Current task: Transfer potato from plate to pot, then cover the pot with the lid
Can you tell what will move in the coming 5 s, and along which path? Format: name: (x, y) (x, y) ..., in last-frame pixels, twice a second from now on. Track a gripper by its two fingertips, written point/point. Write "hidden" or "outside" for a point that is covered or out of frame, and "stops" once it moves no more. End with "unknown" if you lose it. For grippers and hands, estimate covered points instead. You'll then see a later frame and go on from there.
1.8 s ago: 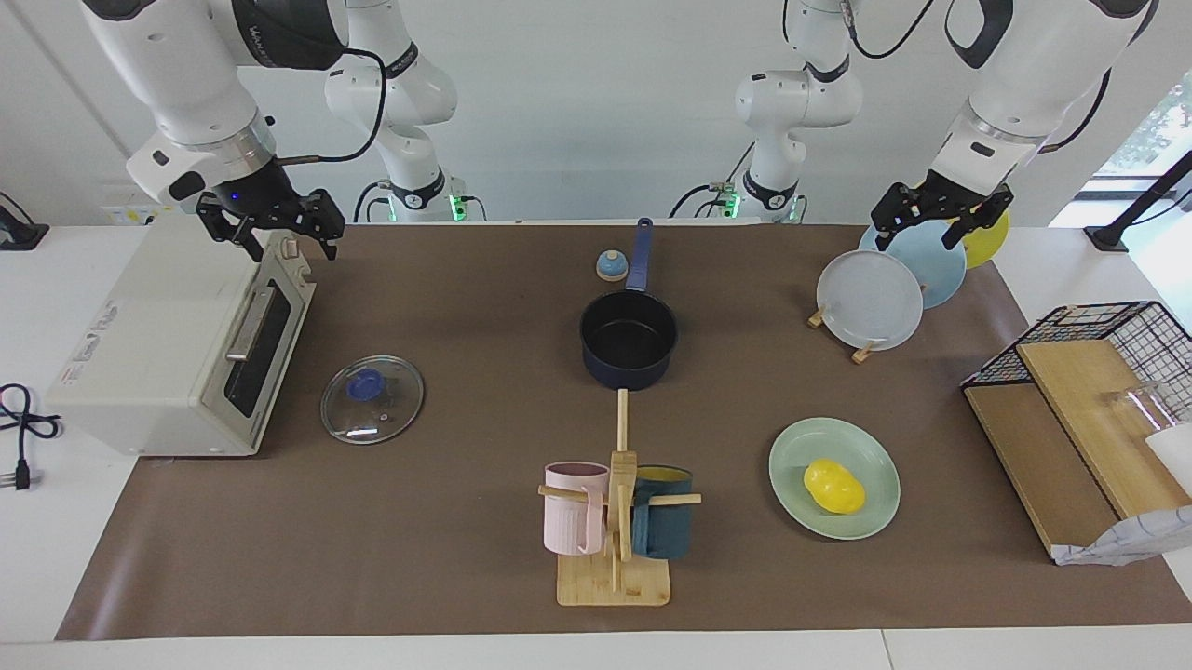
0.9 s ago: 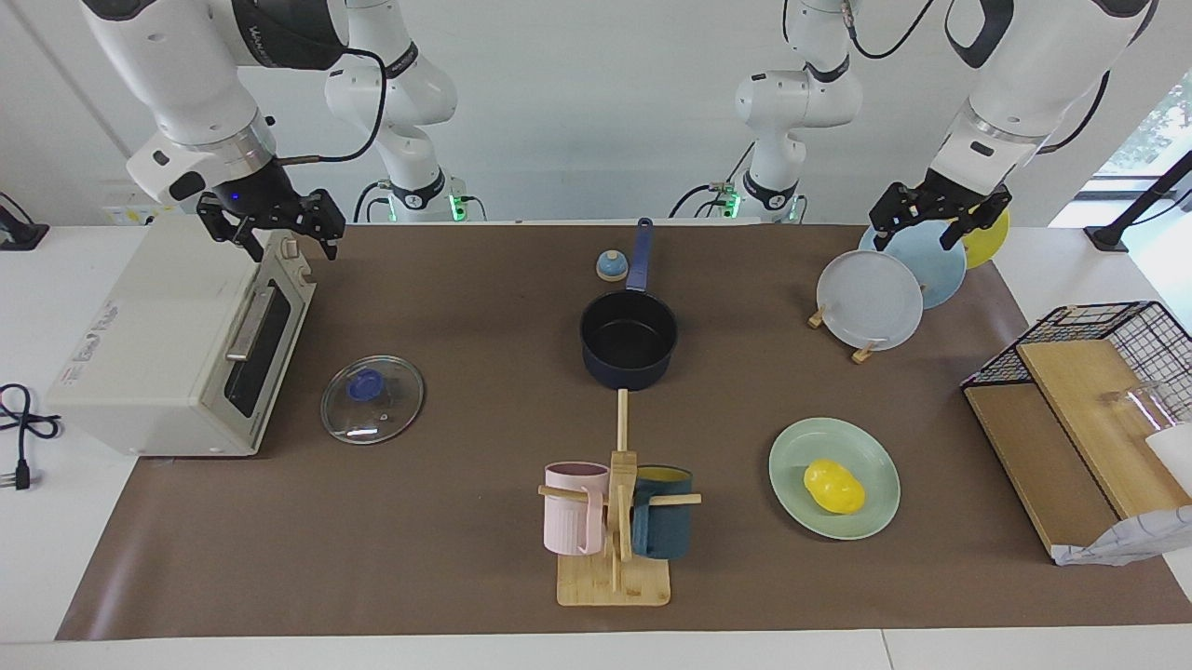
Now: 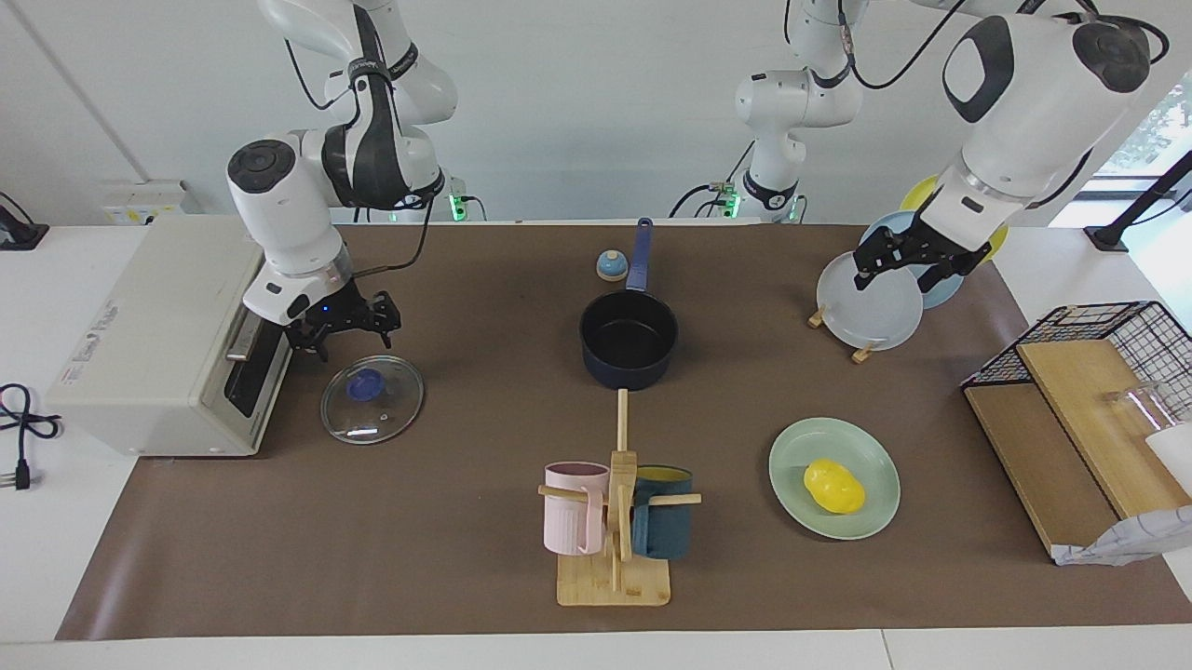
yellow potato: (834, 486) (834, 486) (834, 486) (834, 486) (834, 486) (838, 477) (780, 342) (660, 308) (634, 321) (629, 326) (625, 330)
glass lid with blue knob: (371, 398) (371, 398) (371, 398) (371, 398) (371, 398) (371, 398) (372, 395) (398, 359) (422, 325) (442, 320) (462, 316)
robot's left gripper: (864, 284)/(923, 284) (846, 403)/(901, 396) (827, 484)/(872, 463) (822, 503)/(859, 474) (828, 494)/(852, 474) (832, 477)/(858, 458) (745, 327)/(778, 316) (636, 307)/(668, 303) (617, 324)/(649, 323) (607, 333)/(638, 332) (605, 335)/(635, 336)
robot's right gripper: (328, 356)/(386, 344) (339, 383)/(394, 370) (336, 387)/(390, 374) (337, 393)/(390, 380) (341, 394)/(391, 382) (345, 395)/(387, 384) (348, 388)/(385, 378) (372, 356)/(412, 344) (399, 316)/(441, 305) (444, 305)/(485, 296) (456, 304)/(497, 295)

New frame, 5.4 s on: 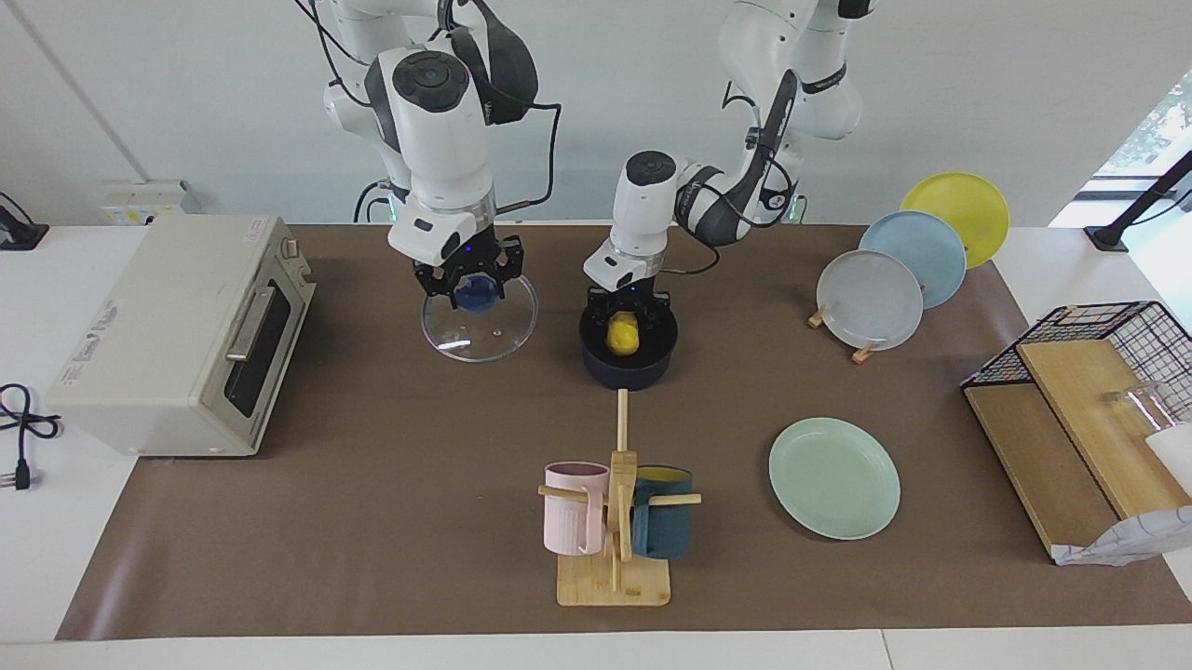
glass lid with blue knob: (479, 313) (488, 314) (559, 314) (629, 314) (629, 319) stops
robot's left gripper: (604, 334)/(641, 336) (656, 300)/(712, 301) (823, 270)/(885, 274) (845, 267)/(906, 270) (847, 261)/(908, 264) (879, 245)/(944, 244) (885, 245)/(950, 243) (882, 232)/(947, 230) (887, 240)/(952, 238) stops
robot's right gripper: (456, 304)/(498, 295) (468, 306)/(510, 297) (570, 282)/(609, 276) (612, 303)/(647, 298) (612, 313)/(647, 308) (614, 314)/(648, 309) (614, 319)/(648, 313) (614, 320)/(648, 313) (602, 323)/(652, 315) (535, 316)/(593, 315) (361, 246)/(430, 245)

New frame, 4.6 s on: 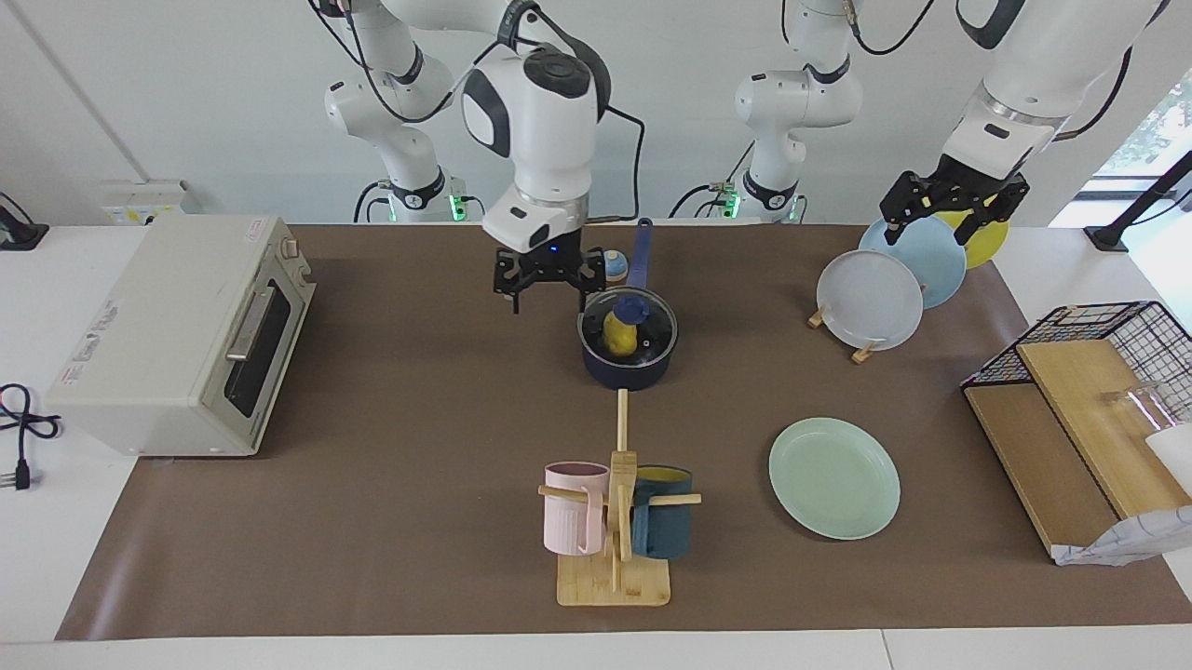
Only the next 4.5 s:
robot's right gripper: (521, 311)/(581, 310) (349, 241)/(418, 239) (288, 238)/(356, 238) (261, 242)/(330, 242) (268, 244)/(337, 243) (269, 244)/(338, 243) (272, 247)/(341, 247) (266, 247)/(335, 247) (253, 255)/(321, 257) (256, 256)/(324, 258)

